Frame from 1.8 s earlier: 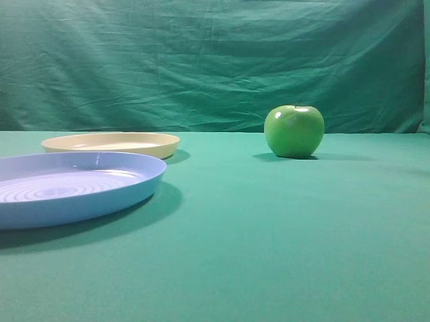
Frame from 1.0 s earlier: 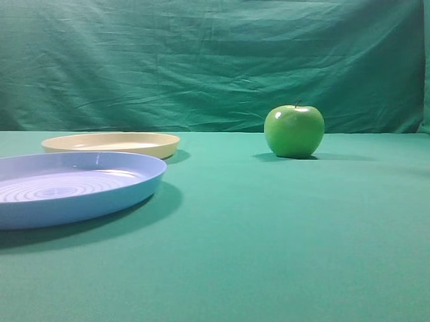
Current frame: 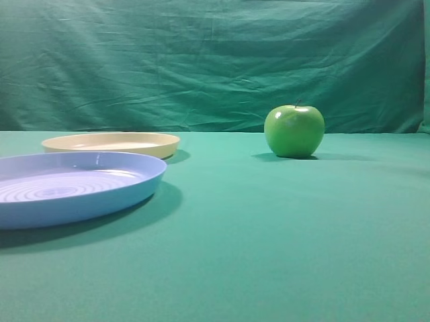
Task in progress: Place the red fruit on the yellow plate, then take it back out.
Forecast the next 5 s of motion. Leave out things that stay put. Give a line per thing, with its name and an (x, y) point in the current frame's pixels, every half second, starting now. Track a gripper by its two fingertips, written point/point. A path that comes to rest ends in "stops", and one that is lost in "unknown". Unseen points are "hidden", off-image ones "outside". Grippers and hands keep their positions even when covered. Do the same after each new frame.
red fruit: hidden hidden hidden hidden hidden (426, 109) (331, 48) (185, 25) (117, 109) (108, 127) (104, 135)
black robot gripper: outside outside outside outside outside (423, 110)/(429, 109) outside (171, 24)/(197, 18) (105, 109)/(132, 104) (95, 126)/(146, 117) outside

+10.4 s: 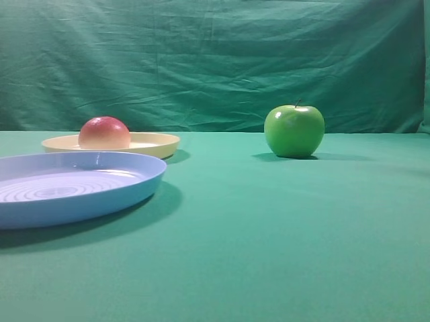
black robot gripper: outside outside outside (220, 9)/(230, 13) (165, 39)/(176, 43) (96, 82)/(122, 82) (70, 111)/(133, 109) outside outside outside outside

